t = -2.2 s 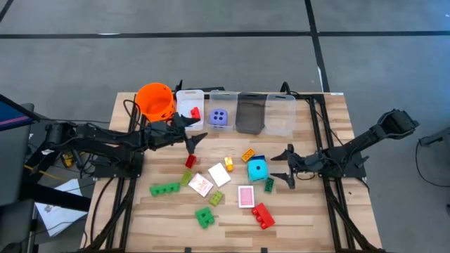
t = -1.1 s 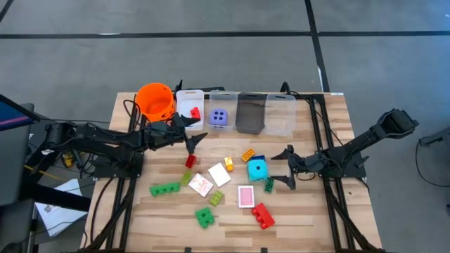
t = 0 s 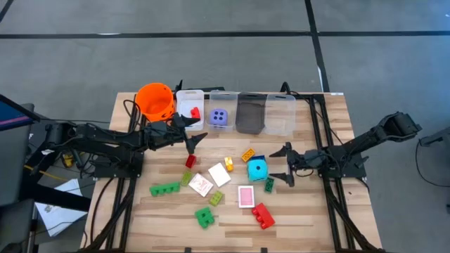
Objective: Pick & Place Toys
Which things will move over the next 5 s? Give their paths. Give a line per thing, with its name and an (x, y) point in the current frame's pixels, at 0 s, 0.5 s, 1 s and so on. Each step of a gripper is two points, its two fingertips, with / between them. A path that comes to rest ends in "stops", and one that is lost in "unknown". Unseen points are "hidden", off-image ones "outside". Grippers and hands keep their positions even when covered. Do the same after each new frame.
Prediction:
turquoise die: (257, 170) (257, 170) (257, 169) (250, 171) (245, 173) (243, 161) (239, 134) (236, 108) (219, 96) (221, 93) (222, 95)
robot's left gripper: (201, 120)/(208, 133) (201, 120)/(208, 133) (201, 120)/(208, 133) (201, 120)/(208, 133) (201, 120)/(208, 133) (201, 120)/(208, 133) (201, 120)/(208, 133) (196, 119)/(203, 133) (193, 116)/(200, 131) stops
robot's right gripper: (269, 174)/(269, 156) (268, 175)/(267, 157) (265, 177)/(265, 159) (255, 182)/(254, 164) (250, 184)/(249, 166) (246, 180)/(247, 165) (234, 164)/(238, 148) (236, 119)/(243, 104) (221, 105)/(226, 91) (225, 103)/(230, 90) (226, 105)/(231, 91)

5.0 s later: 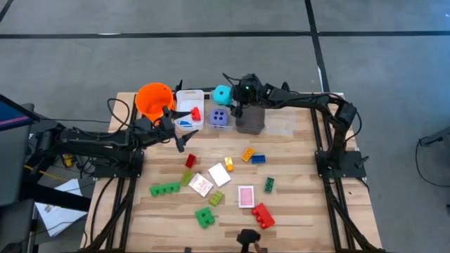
robot's left gripper: (192, 113)/(199, 129) (192, 113)/(199, 129) (192, 113)/(199, 129) (191, 111)/(199, 127) (190, 105)/(198, 121) (201, 112)/(208, 125) (204, 120)/(210, 135) stops
robot's right gripper: (226, 105)/(231, 91) (226, 105)/(231, 90) (217, 120)/(220, 104) (227, 130)/(232, 113) (252, 140)/(260, 125) (255, 162)/(259, 145) (264, 164)/(267, 148) (264, 165)/(267, 149) (255, 168)/(259, 152) (254, 167)/(256, 155) (254, 164)/(255, 158)

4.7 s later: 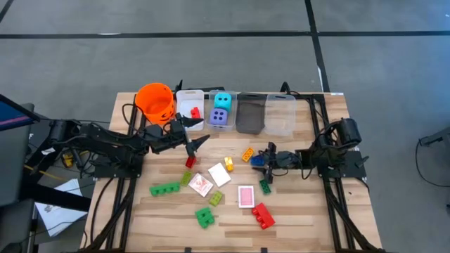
robot's left gripper: (204, 120)/(210, 135) (204, 120)/(210, 135) (200, 109)/(208, 123) (194, 97)/(204, 110) (196, 101)/(206, 114) (197, 101)/(206, 114) (199, 106)/(207, 119) stops
robot's right gripper: (254, 166)/(256, 157) (252, 160)/(253, 154) (255, 135)/(256, 133) (256, 139)/(257, 136) (260, 151)/(266, 143) (256, 164)/(262, 157) (248, 162)/(255, 155) (258, 156)/(267, 150) (260, 159)/(269, 153) (254, 163)/(262, 156) (258, 159)/(258, 159)

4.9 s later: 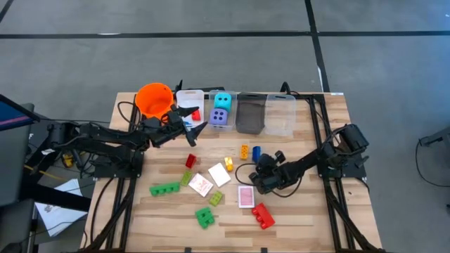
blue brick: (256, 153) (254, 151) (254, 150) (253, 150) (254, 148) (256, 147) (256, 146) (256, 145) (246, 144) (237, 142) (227, 140)
orange brick: (244, 152) (244, 152) (244, 152) (244, 152) (244, 151) (243, 149) (243, 149) (243, 149) (228, 152) (212, 156) (197, 159)
robot's left gripper: (200, 108)/(208, 122) (200, 108)/(208, 122) (200, 108)/(208, 122) (200, 108)/(208, 122) (200, 109)/(208, 123) (200, 110)/(208, 124) (200, 110)/(209, 124) (201, 110)/(209, 124) (201, 111)/(209, 125) (206, 127)/(210, 142) (192, 142)/(196, 154)
robot's right gripper: (256, 161)/(259, 158) (257, 158)/(258, 158) (253, 161)/(259, 156) (246, 161)/(255, 153) (249, 156)/(259, 151) (259, 155)/(268, 151) (259, 155)/(266, 151) (256, 151)/(261, 148) (256, 149)/(257, 149) (250, 153)/(251, 152) (248, 150)/(250, 148)

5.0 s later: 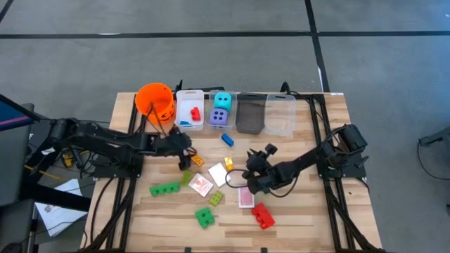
dark red brick: hidden (186, 162) hidden (188, 160) (199, 145) (210, 131) (222, 116) (236, 119) (250, 121) (259, 122) (259, 122)
robot's left gripper: (192, 142)/(196, 154) (180, 144)/(190, 154) (180, 155)/(191, 165) (184, 159)/(194, 166) (187, 164)/(191, 168) (208, 152)/(210, 156) (224, 108)/(227, 113) (244, 103)/(247, 108) (246, 107)/(250, 117) (238, 161)/(233, 174) (207, 159)/(202, 171)
robot's right gripper: (248, 150)/(250, 148) (248, 150)/(250, 148) (248, 152)/(250, 149) (249, 152)/(251, 149) (249, 152)/(251, 150) (250, 150)/(252, 148) (253, 144)/(256, 142) (261, 135)/(264, 133) (259, 140)/(261, 138) stops

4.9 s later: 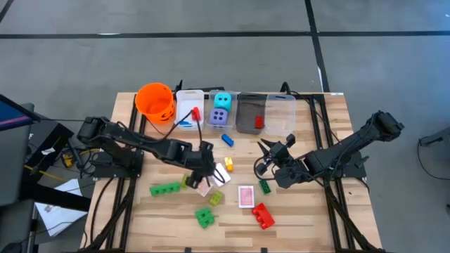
orange brick: hidden hidden hidden hidden (198, 160) (202, 157) (205, 158) (204, 175) (204, 180) (205, 186) (206, 190)
robot's left gripper: (212, 160)/(208, 173) (202, 150)/(197, 161) (194, 150)/(189, 160) (198, 152)/(192, 162) (196, 154)/(192, 162) (195, 155)/(194, 161) (205, 158)/(204, 164) (203, 177)/(201, 183) (202, 181)/(199, 186) (205, 188)/(202, 193) (208, 189)/(204, 194)
robot's right gripper: (258, 142)/(260, 140) (256, 145)/(258, 142) (256, 145)/(258, 142) (256, 145)/(258, 142) (256, 145)/(258, 142) (256, 145)/(258, 142) (246, 166)/(247, 163) (222, 180)/(222, 177) (213, 188)/(214, 177) (211, 194)/(210, 178) (211, 197)/(209, 182)

